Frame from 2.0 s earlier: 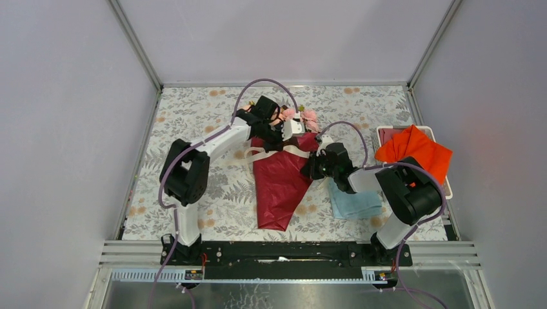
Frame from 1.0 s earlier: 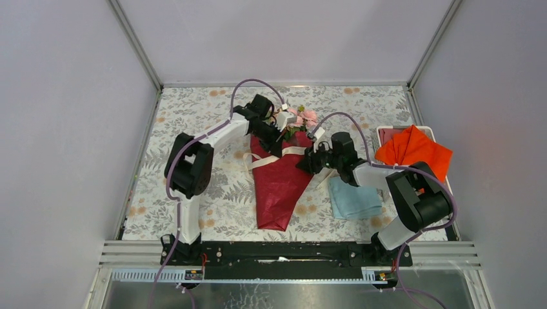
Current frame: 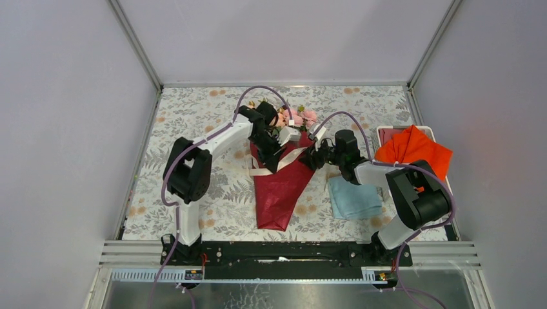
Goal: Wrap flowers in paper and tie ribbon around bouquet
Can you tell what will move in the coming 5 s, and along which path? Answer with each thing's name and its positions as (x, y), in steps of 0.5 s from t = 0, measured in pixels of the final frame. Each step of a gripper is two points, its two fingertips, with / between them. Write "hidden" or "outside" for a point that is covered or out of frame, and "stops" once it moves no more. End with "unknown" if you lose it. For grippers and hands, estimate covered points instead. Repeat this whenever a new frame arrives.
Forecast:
cream ribbon: (284, 163) (274, 165) (272, 165) (272, 164) (274, 164) (276, 164) (279, 164) (278, 164) (276, 167) (272, 169) (270, 178)
robot's left gripper: (274, 171)/(274, 172) (271, 158)/(276, 169) (280, 155)/(284, 167) (272, 150)/(277, 165) (269, 156)/(273, 166) (271, 163)/(271, 165) (271, 164)/(272, 165) (272, 165)/(272, 165) (273, 165)/(273, 165) (273, 161)/(273, 161) (261, 184)/(263, 196)
robot's right gripper: (298, 159)/(304, 152) (297, 160)/(303, 153) (298, 165)/(303, 159) (298, 159)/(302, 156) (306, 152)/(311, 151) (312, 162)/(319, 161) (314, 163)/(321, 162) (321, 165)/(322, 165) (307, 183)/(308, 183) (301, 183)/(301, 183) (300, 179)/(300, 179)

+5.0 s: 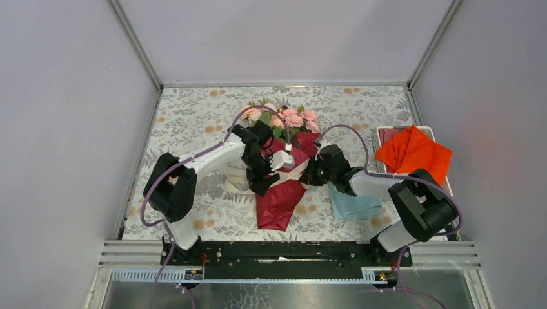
cream ribbon: (270, 178) (268, 179) (268, 179) (268, 179) (269, 175) (273, 169) (277, 164) (278, 163) (277, 164) stops
robot's left gripper: (261, 182)/(263, 196) (266, 162)/(269, 181) (274, 169)/(275, 188) (275, 177)/(275, 184) (273, 174)/(273, 174) (275, 160)/(275, 160) stops
robot's right gripper: (300, 179)/(300, 179) (300, 178)/(300, 178) (301, 176)/(301, 176) (300, 176)/(300, 176) (302, 175)/(308, 175) (319, 158)/(328, 159) (315, 166)/(319, 167) (328, 145)/(328, 145) (290, 146)/(290, 146) (285, 171)/(287, 171) (297, 156)/(306, 155)

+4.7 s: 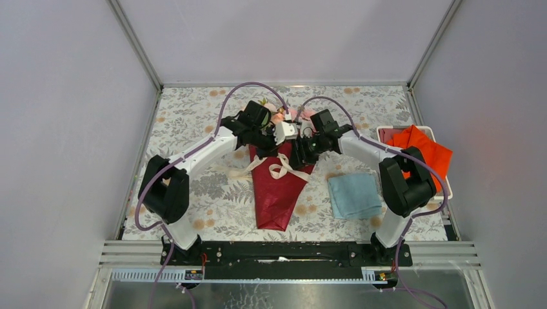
robot's left gripper: (276, 155)/(276, 155) (278, 156)/(278, 156) (278, 156)/(278, 156) (278, 156)/(279, 157) (233, 142)/(238, 158) (209, 160)/(214, 178) (208, 162)/(208, 162) (228, 154)/(230, 159) (250, 164)/(249, 179) (250, 162)/(250, 175) (241, 158)/(241, 158)
robot's right gripper: (287, 169)/(293, 168) (300, 158)/(309, 156) (285, 168)/(298, 169) (292, 165)/(292, 165) (291, 170)/(291, 170) (290, 170)/(290, 170) (306, 174)/(306, 174) stops

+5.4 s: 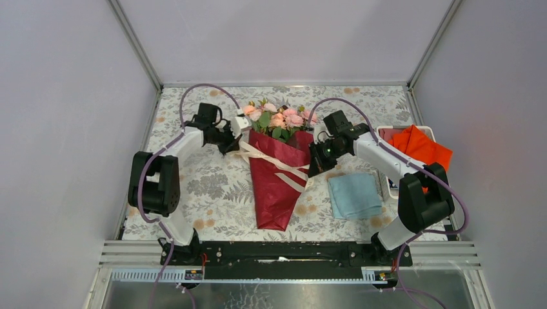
pink flower bouquet in red paper: (280, 162) (279, 162) (279, 162) (278, 161) (272, 159) (264, 158) (259, 157) stops
cream ribbon: (276, 165) (276, 164) (277, 163) (277, 159) (276, 159) (274, 163) (273, 166) (268, 164) (259, 160) (259, 162) (260, 165)
robot's left gripper: (239, 148)/(239, 148) (257, 147)/(257, 147) (237, 134)/(237, 134) (241, 139)/(241, 139) (148, 173)/(148, 173) (150, 178)/(150, 178) (150, 179)/(150, 179) (154, 163)/(154, 163) (206, 101)/(206, 101) (215, 114)/(215, 114) (210, 118)/(210, 118)
robot's right gripper: (309, 176)/(309, 176) (309, 178)/(309, 178) (307, 177)/(307, 177) (297, 159)/(297, 159) (387, 148)/(387, 148) (392, 156)/(392, 156) (392, 157)/(392, 157) (355, 133)/(355, 133) (293, 171)/(307, 164) (250, 159)/(261, 139) (240, 149)/(240, 149)

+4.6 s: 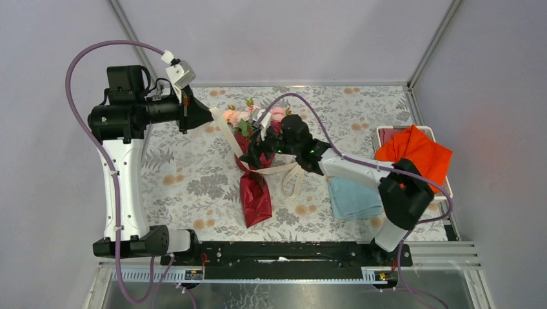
cream ribbon: (259, 162) (261, 166) (263, 170) (264, 173) (265, 173) (266, 173) (269, 172) (271, 172) (275, 168) (270, 168) (265, 169)
robot's left gripper: (215, 115)/(215, 115) (206, 131)/(208, 133) (199, 161)/(216, 179) (234, 157)/(248, 174) (248, 159)/(253, 164) (252, 159)/(252, 159) (251, 166)/(251, 166) (251, 166)/(251, 166) (251, 165)/(251, 165) (254, 170)/(254, 170) (254, 170)/(254, 170)
robot's right gripper: (240, 158)/(250, 139) (241, 148)/(241, 148) (243, 151)/(243, 151) (244, 153)/(244, 153) (245, 151)/(245, 151) (245, 151)/(245, 151) (291, 153)/(312, 151) (297, 173)/(305, 173) (307, 149)/(307, 149) (204, 110)/(204, 110) (213, 131)/(221, 125)

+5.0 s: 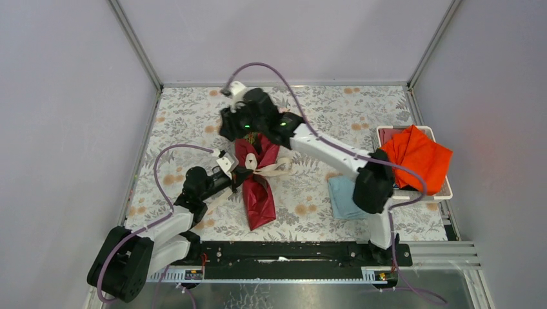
cream ribbon: (265, 169) (261, 171) (256, 174) (249, 179) (250, 179) (250, 178) (250, 178) (254, 175) (263, 173) stops
robot's left gripper: (254, 170)/(254, 170) (253, 169)/(253, 169) (253, 169)/(253, 169) (245, 146)/(254, 162) (233, 176)/(236, 191) (236, 178)/(239, 192) (236, 182)/(236, 182) (236, 195)/(236, 195) (275, 202)/(275, 202) (300, 199)/(300, 199) (277, 178)/(277, 198)
robot's right gripper: (219, 132)/(227, 126) (245, 164)/(257, 154) (245, 161)/(250, 159) (252, 157)/(252, 157) (255, 157)/(255, 157) (255, 156)/(255, 156) (255, 156)/(255, 156) (251, 152)/(251, 152) stops

